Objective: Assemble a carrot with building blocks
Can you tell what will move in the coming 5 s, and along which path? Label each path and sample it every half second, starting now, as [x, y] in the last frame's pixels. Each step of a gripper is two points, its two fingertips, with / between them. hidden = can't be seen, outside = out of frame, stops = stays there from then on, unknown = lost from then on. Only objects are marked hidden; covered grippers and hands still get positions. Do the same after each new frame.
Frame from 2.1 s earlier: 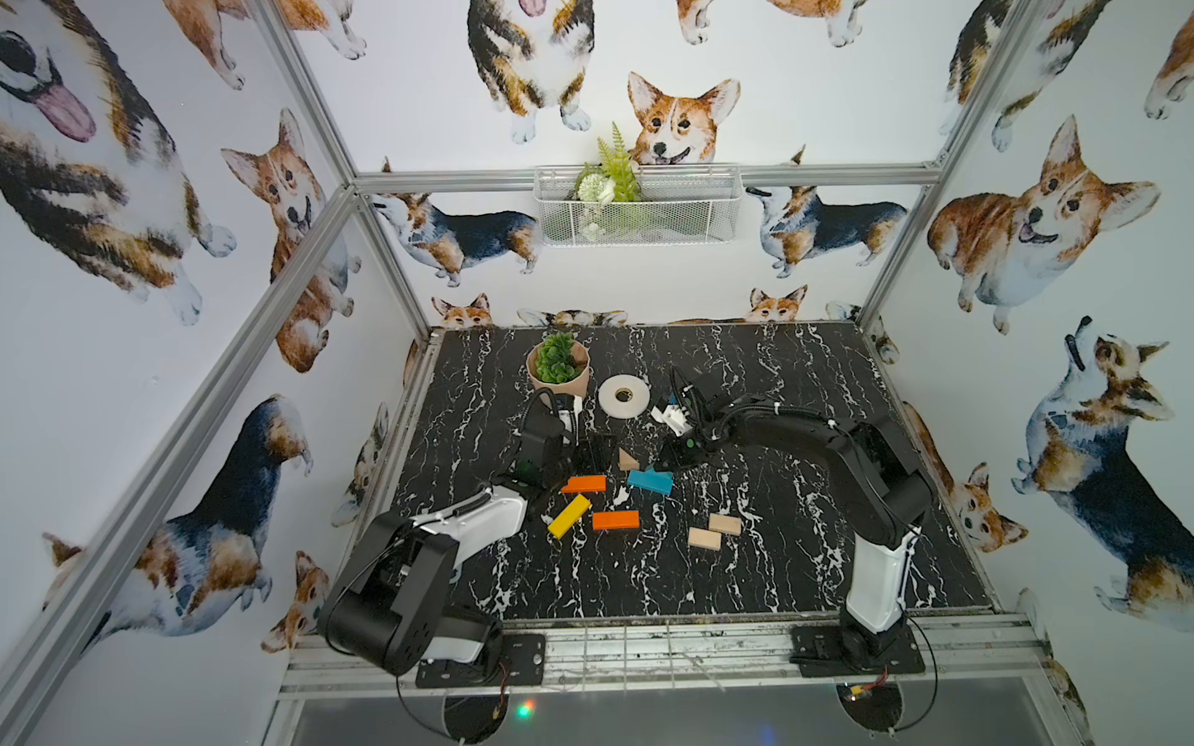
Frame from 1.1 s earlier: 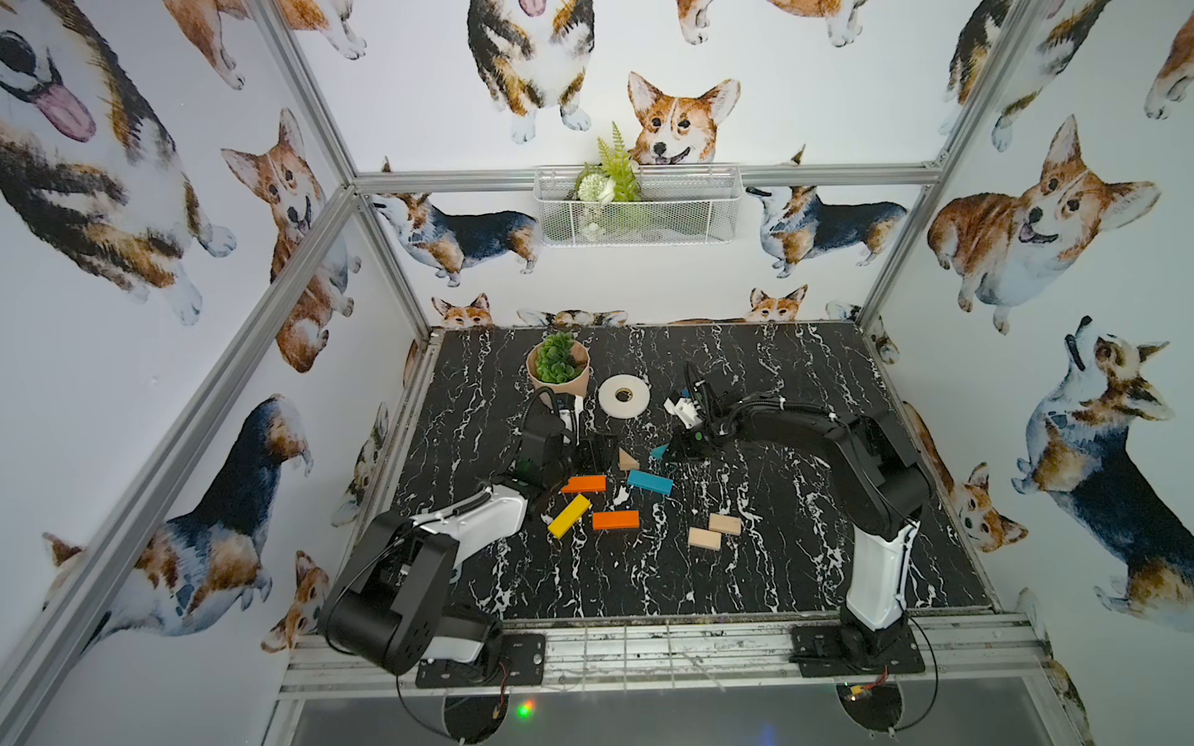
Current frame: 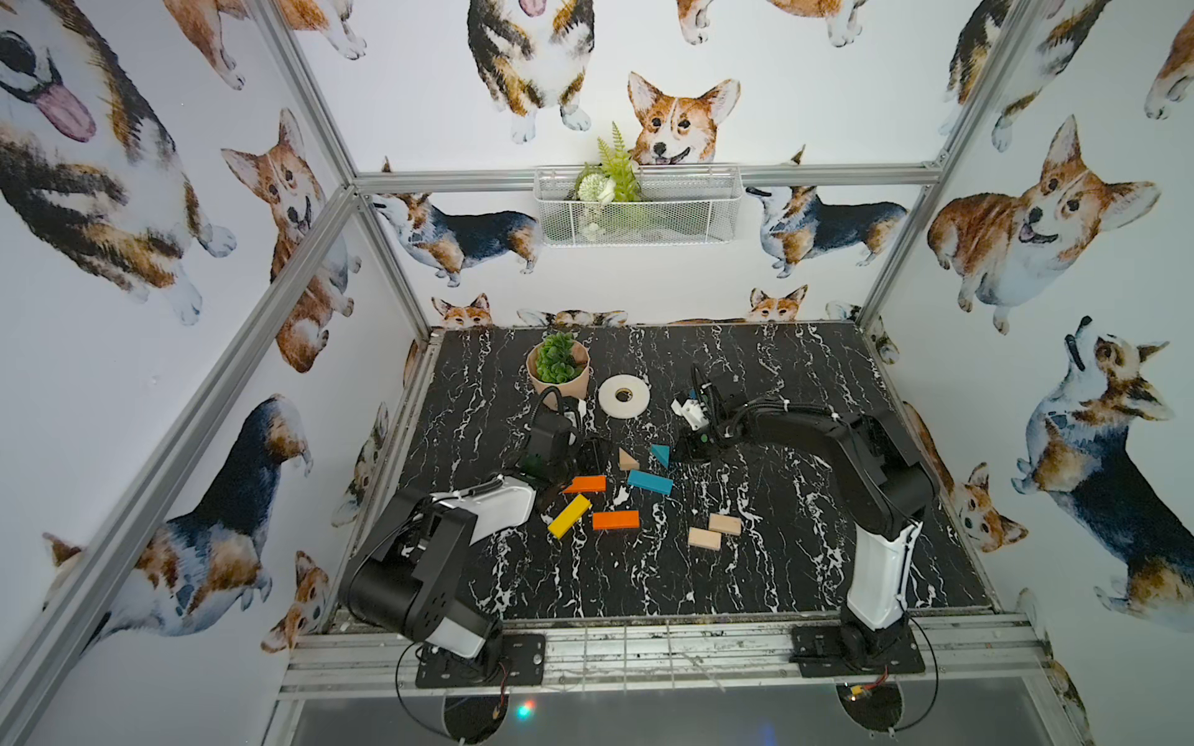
left gripper: [608, 449]/[604, 470] [608, 449]/[604, 470] [608, 449]/[604, 470] [608, 449]/[604, 470] [610, 460]/[606, 481] [613, 474]/[608, 494] [614, 479]/[609, 500] [617, 477]/[612, 497] stops
right gripper: [675, 448]/[677, 461] [668, 451]/[669, 464] [660, 453]/[662, 466] [653, 455]/[656, 468] [659, 465]/[662, 478] [668, 476]/[670, 491] [669, 480]/[671, 495] [664, 475]/[666, 490] stops

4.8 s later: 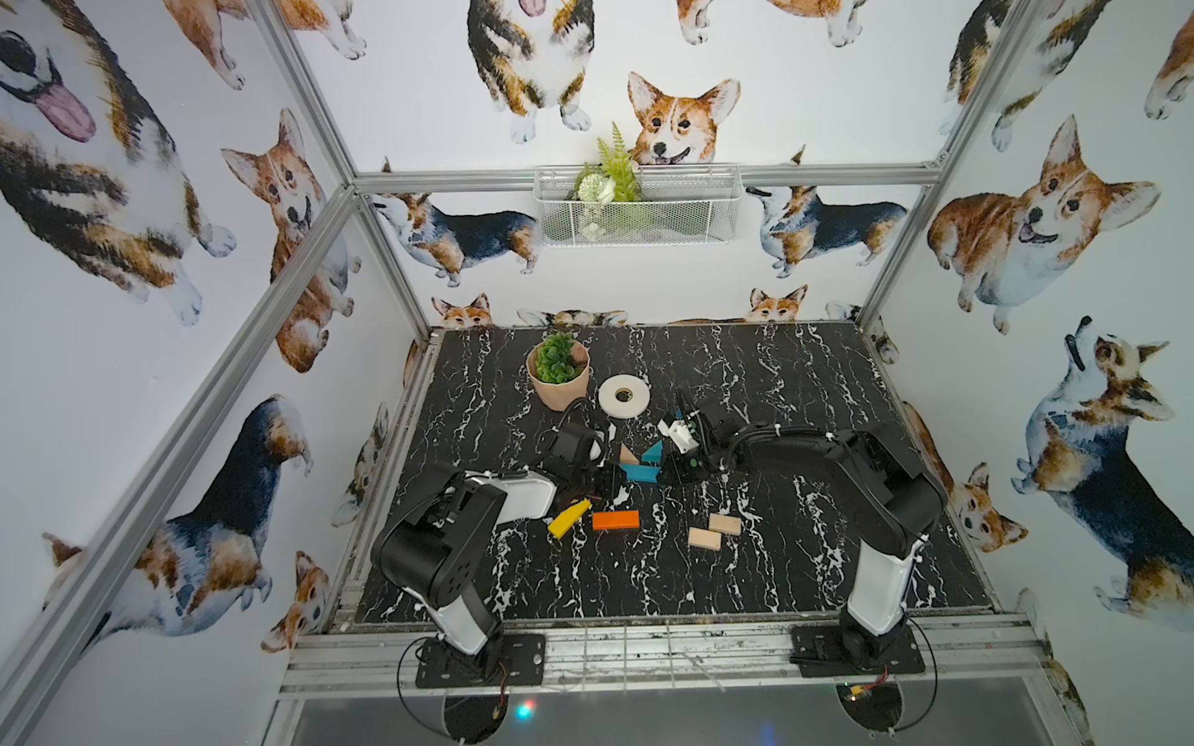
orange rectangular block: hidden [584, 487] [584, 487] [584, 487] [584, 487] [584, 487] [593, 487] [609, 489] [618, 493] [622, 494] [629, 488]
left gripper: [621, 472]/[616, 492] [623, 470]/[618, 490] [625, 470]/[619, 489] [620, 467]/[614, 487] [591, 468]/[585, 491] [573, 471]/[568, 494] [581, 475]/[576, 496] [596, 478]/[590, 498] [605, 480]/[600, 500] [611, 481]/[605, 501] [618, 478]/[613, 498]
right gripper: [660, 468]/[662, 483] [660, 466]/[662, 481] [662, 464]/[664, 479] [667, 464]/[669, 479] [651, 480]/[658, 494] stops

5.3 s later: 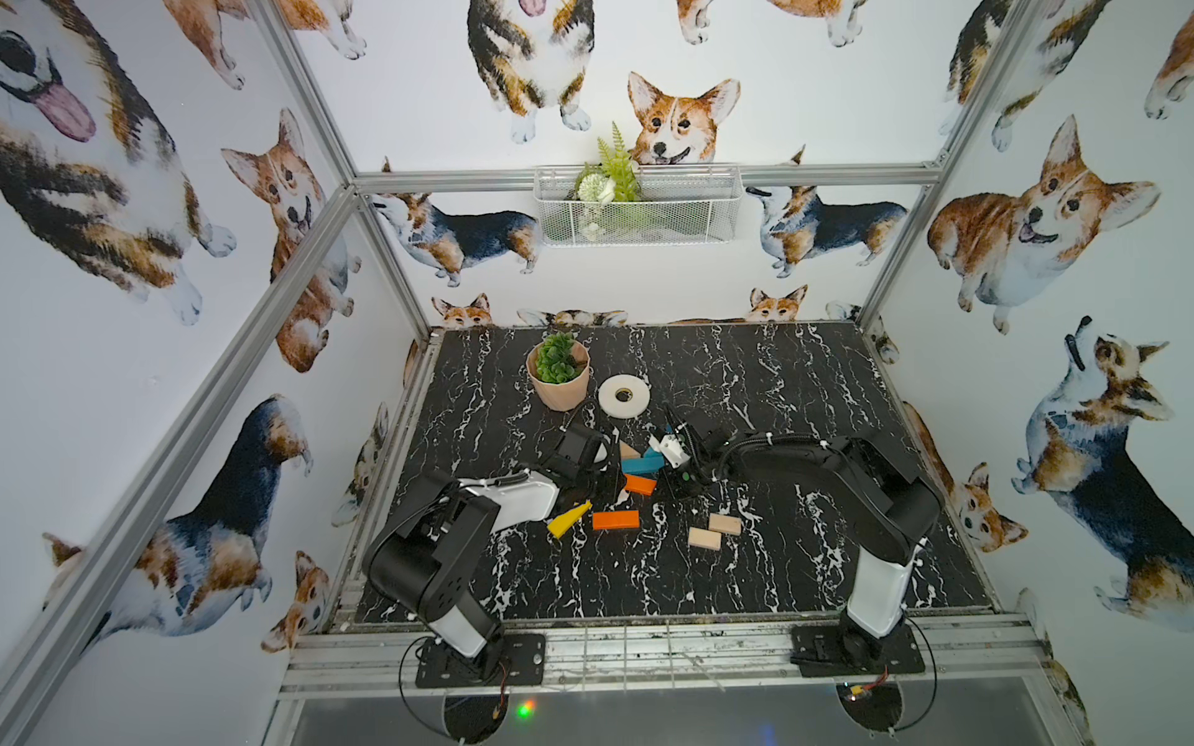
left gripper: [623, 476]/[618, 496] [623, 475]/[618, 496] [623, 474]/[618, 494] [618, 474]/[613, 495] [613, 476]/[607, 497] [617, 477]/[612, 497] [619, 476]/[613, 496] [614, 475]/[608, 495] [593, 490]/[586, 510] [560, 523]/[565, 536] [560, 522]/[569, 532]
right gripper: [657, 485]/[660, 500] [659, 480]/[663, 494] [660, 476]/[664, 490] [664, 474]/[668, 489] [666, 476]/[670, 490] [666, 474]/[670, 489] [666, 472]/[670, 487] [669, 472]/[673, 487] [652, 481]/[659, 495] [607, 477]/[618, 491] [591, 486]/[603, 498]

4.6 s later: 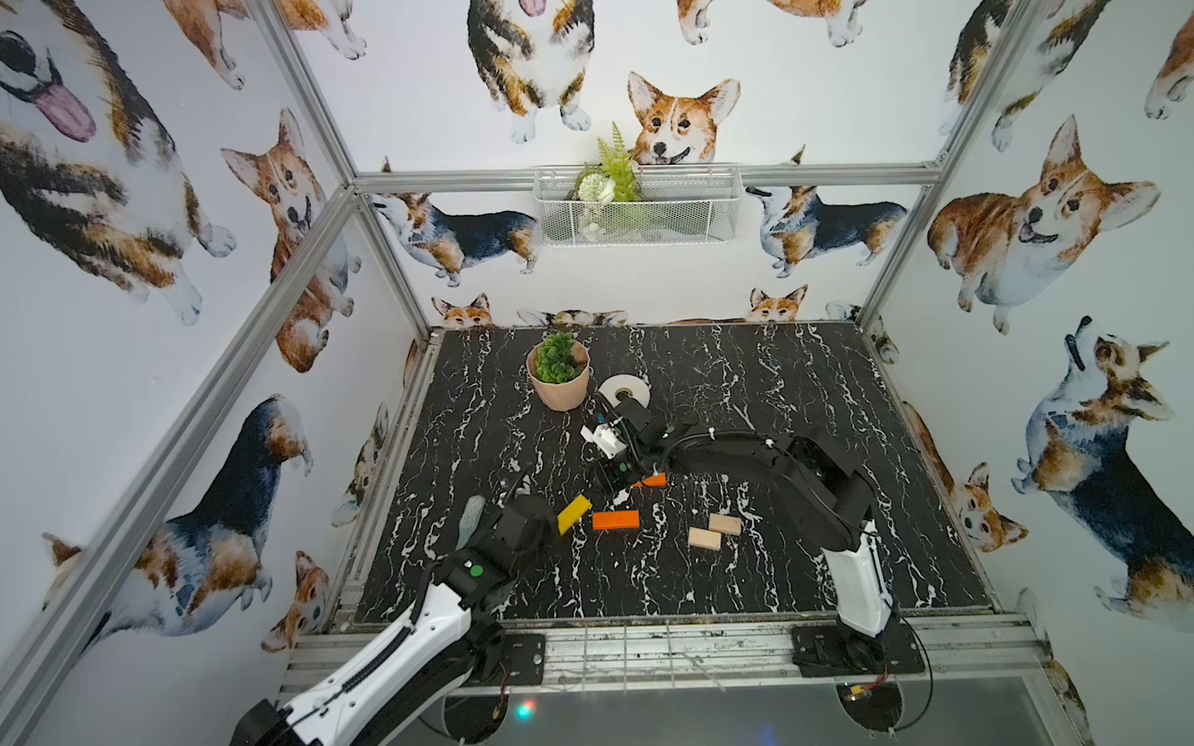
yellow rectangular block: [569, 517] [575, 507] [579, 506] [581, 506] [582, 507] [584, 502] stops
left gripper: [554, 530]/[562, 541] [562, 520]/[571, 530] [568, 514]/[577, 523] [567, 515]/[577, 525] [565, 518]/[575, 528] [569, 513]/[579, 523] [573, 509]/[583, 518] [574, 508]/[585, 517] [569, 510]/[580, 519] [562, 512]/[572, 523] [557, 517]/[568, 528]

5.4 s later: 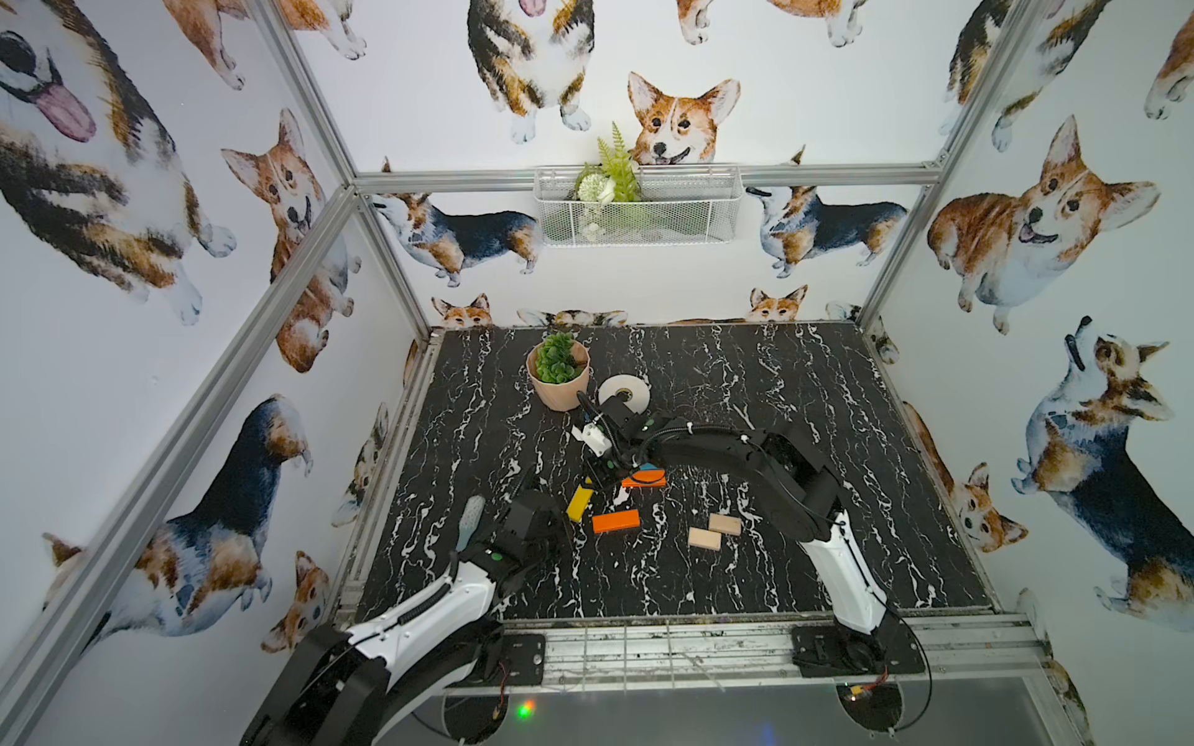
yellow rectangular block: [580, 500] [584, 502] [588, 513] [595, 517] [616, 511] [632, 502] [638, 496] stops
left gripper: [560, 518]/[569, 530] [565, 515]/[575, 526] [562, 520]/[569, 533] [569, 517]/[575, 532] [595, 508]/[597, 524] [614, 500]/[614, 517] [619, 496]/[619, 513] [617, 495]/[617, 513] [609, 505]/[608, 524] [598, 520]/[596, 539] [598, 524]/[596, 542]
right gripper: [584, 477]/[595, 487] [595, 485]/[606, 496] [601, 504]/[610, 517] [612, 509]/[619, 524] [634, 506]/[640, 521] [654, 498]/[658, 513] [657, 491]/[662, 506] [657, 489]/[662, 504] [655, 500]/[661, 516] [652, 520]/[658, 538] [648, 527]/[653, 544]

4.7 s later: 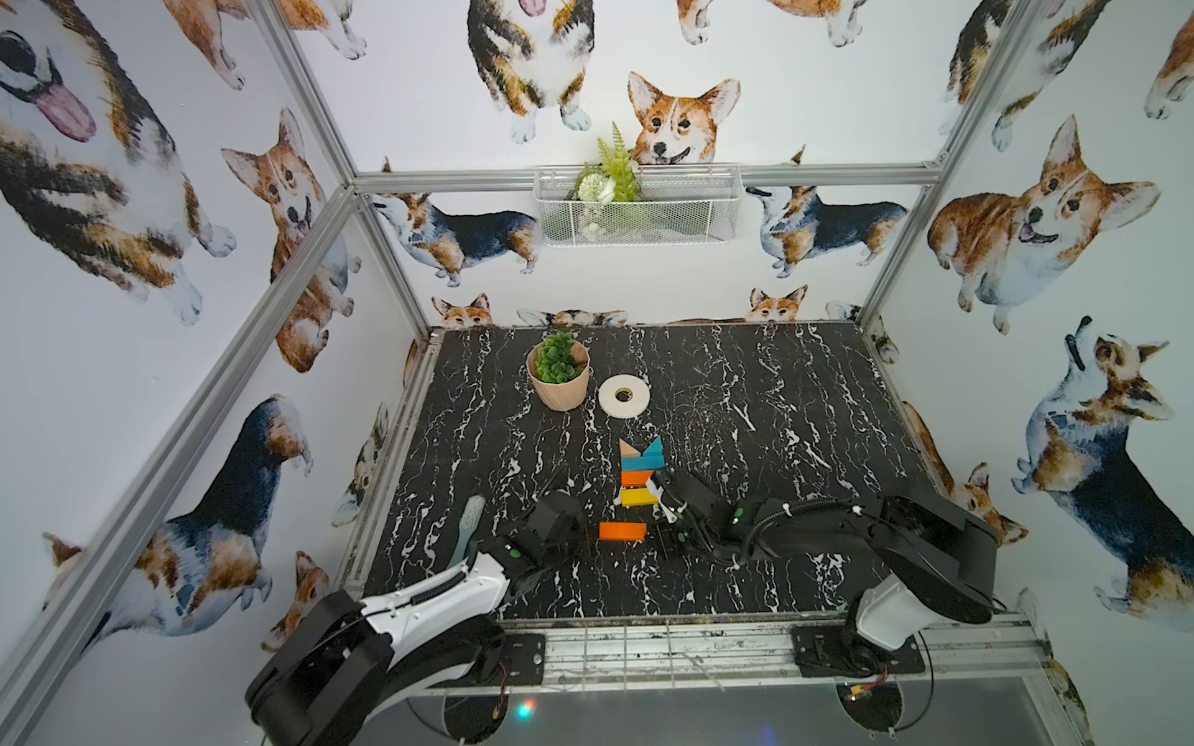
orange rectangular block: [621, 532] [625, 528] [634, 522] [640, 513] stops
left gripper: [593, 526]/[591, 545] [601, 522]/[599, 541] [612, 518]/[610, 537] [619, 511]/[618, 530] stops
right gripper: [651, 528]/[657, 546] [645, 526]/[651, 543] [657, 520]/[662, 537] [659, 511]/[664, 528] [659, 511]/[665, 528] [666, 512]/[672, 530] [673, 513]/[677, 532] [672, 514]/[677, 533] [673, 515]/[678, 534] [677, 518]/[683, 536] [683, 520]/[688, 539]

